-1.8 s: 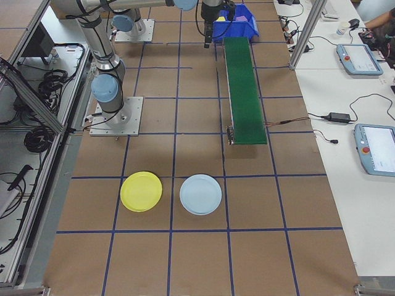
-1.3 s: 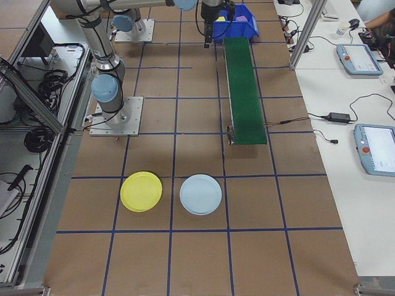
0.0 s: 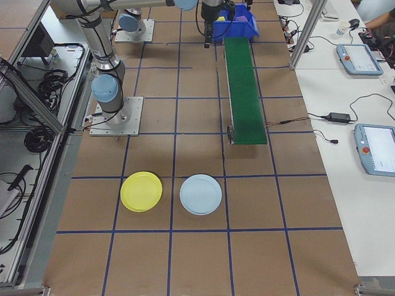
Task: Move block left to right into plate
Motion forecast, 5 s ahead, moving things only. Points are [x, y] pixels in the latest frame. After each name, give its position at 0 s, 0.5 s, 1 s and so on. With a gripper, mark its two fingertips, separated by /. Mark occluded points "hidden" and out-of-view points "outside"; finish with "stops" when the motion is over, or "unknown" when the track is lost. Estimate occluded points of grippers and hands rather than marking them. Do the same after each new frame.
purple block: [241, 20] hidden hidden hidden hidden hidden hidden [238, 43] [239, 46] [241, 50] [242, 54]
robot's left gripper: [249, 5]/[250, 13] [249, 15]/[251, 24] [245, 18]/[248, 27] [244, 26]/[246, 30] [246, 23]/[248, 27] [249, 12]/[250, 16] [245, 29]/[245, 34] [240, 40]/[239, 48] [243, 30]/[242, 39] [242, 9]/[244, 17] [232, 10]/[235, 18]
robot's right gripper: [204, 36]/[204, 49] [204, 36]/[204, 49] [204, 36]/[204, 49] [204, 36]/[204, 49] [204, 37]/[204, 50] [204, 37]/[204, 50] [204, 37]/[204, 50] [204, 37]/[204, 50] [204, 37]/[204, 50] [204, 39]/[204, 52] [213, 47]/[211, 63]

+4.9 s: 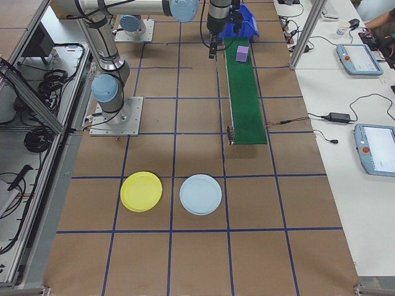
purple block: [242, 54] hidden hidden hidden [244, 72] [244, 76] [245, 80] [245, 85] [246, 89] [247, 94] [248, 98]
yellow block: hidden hidden hidden hidden [234, 12] [237, 23] [239, 35] [240, 42] [241, 46] [241, 50] [242, 54]
robot's left gripper: [234, 9]/[237, 17] [225, 17]/[229, 25] [221, 22]/[224, 29] [223, 26]/[225, 30] [238, 11]/[239, 16] [245, 18]/[245, 24] [244, 38]/[243, 43] [241, 40]/[239, 49] [240, 28]/[237, 37] outside/[217, 6] outside
robot's right gripper: [210, 45]/[208, 59] [224, 65]/[222, 81] [235, 84]/[234, 100] [243, 91]/[241, 108] [248, 92]/[246, 110] [247, 94]/[245, 111] [247, 94]/[245, 112] [248, 93]/[246, 110] [249, 93]/[246, 110] stops

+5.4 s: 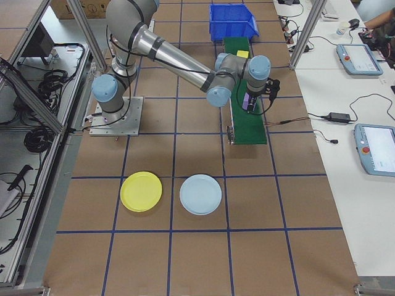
purple block: [249, 102] [250, 107] [251, 111] [251, 113] [251, 115] [237, 136] [227, 153] [220, 166] [213, 179] [203, 186] [196, 191]
yellow block: [243, 57] [243, 61] [243, 65] [244, 70] [244, 74] [245, 79] [246, 83] [247, 88] [247, 92] [248, 97] [249, 102]
robot's right gripper: [254, 93]/[249, 110] [254, 97]/[250, 113] [251, 107]/[248, 118] [250, 117]/[249, 120] [248, 117]/[248, 120] [230, 140]/[230, 144] [219, 155]/[219, 159] [210, 168]/[210, 172] [205, 180]/[204, 187] [196, 183]/[193, 204] [192, 180]/[189, 201]

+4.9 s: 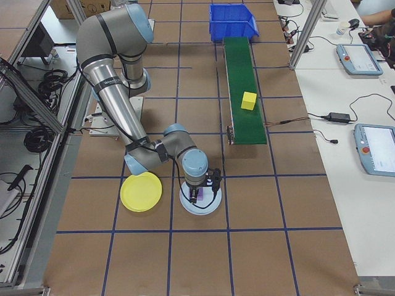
yellow block: [249, 101] [249, 106] [249, 112] [251, 117] [252, 119] [253, 121] [237, 130] [197, 152] [158, 173] [144, 181] [145, 182]
robot's right gripper: [191, 182]/[188, 203] [214, 151]/[211, 170] [248, 116]/[246, 134] [259, 108]/[256, 125] [255, 116]/[253, 128] [244, 129]/[244, 133] [238, 126]/[237, 129] [196, 144]/[195, 148] [150, 172]/[148, 177] [136, 176]/[129, 189] [140, 174]/[130, 194]

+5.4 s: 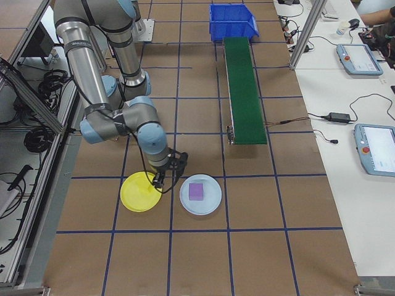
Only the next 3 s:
robot's right gripper: [162, 167]/[154, 187] [199, 118]/[197, 135] [207, 82]/[208, 96] [213, 48]/[214, 60] [218, 38]/[220, 51] stops

